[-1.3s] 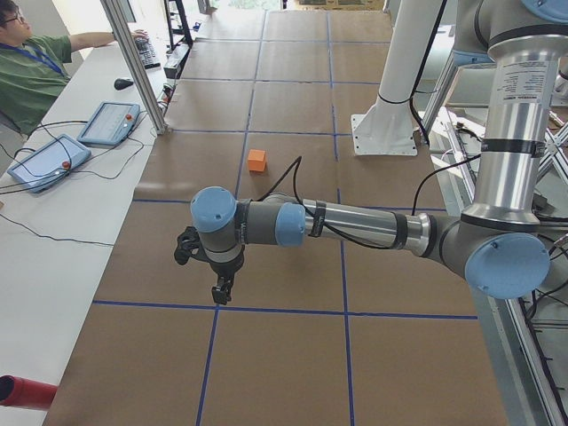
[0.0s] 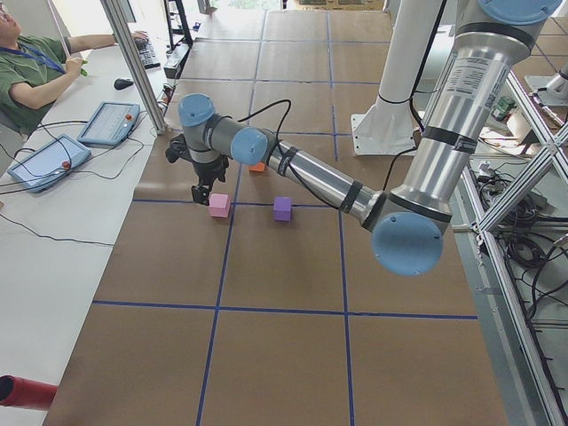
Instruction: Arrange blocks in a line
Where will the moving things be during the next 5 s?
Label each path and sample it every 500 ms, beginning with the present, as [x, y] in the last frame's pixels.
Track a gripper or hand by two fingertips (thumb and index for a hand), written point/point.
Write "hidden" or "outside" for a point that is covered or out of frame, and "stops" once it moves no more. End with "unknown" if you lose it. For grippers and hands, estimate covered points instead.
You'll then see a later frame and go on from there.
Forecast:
orange cube block: [257, 161] [257, 161] [257, 161] [257, 161] [254, 170] [253, 184] [257, 205] stops
black robot gripper: [201, 205]/[204, 199] [225, 177]/[227, 171] [245, 160]/[246, 154] [256, 168]/[257, 159] [254, 179]/[255, 169] [253, 193]/[254, 182] [254, 214]/[255, 204] [234, 226]/[235, 217] [213, 237]/[216, 229] [208, 263]/[211, 255] [213, 299]/[217, 291]
human hand on the left: [84, 60]/[86, 67] [88, 65]/[92, 73] [92, 68]/[99, 77] [97, 67]/[105, 75] [112, 71]/[121, 78] [123, 75]/[133, 81] [123, 75]/[133, 81] [123, 75]/[133, 81] [123, 75]/[132, 81] [114, 70]/[124, 76] [101, 62]/[111, 69]

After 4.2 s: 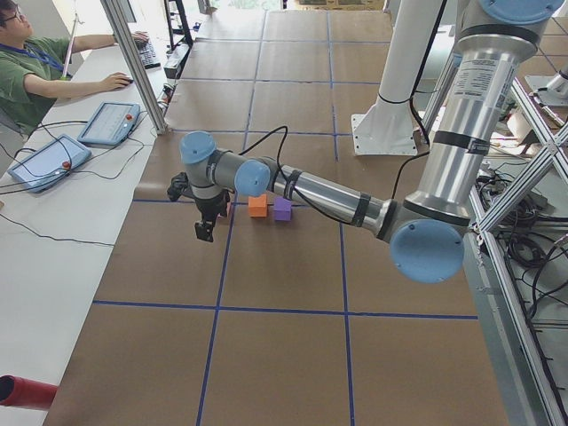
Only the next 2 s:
black robot gripper: [205, 241]/[208, 234] [210, 277]/[213, 270] [215, 313]/[219, 305] [217, 322]/[220, 313] [217, 322]/[220, 313]
human hand on the left: [122, 75]/[132, 81] [109, 67]/[119, 73] [96, 59]/[106, 66] [104, 64]/[114, 71] [119, 74]/[129, 80]

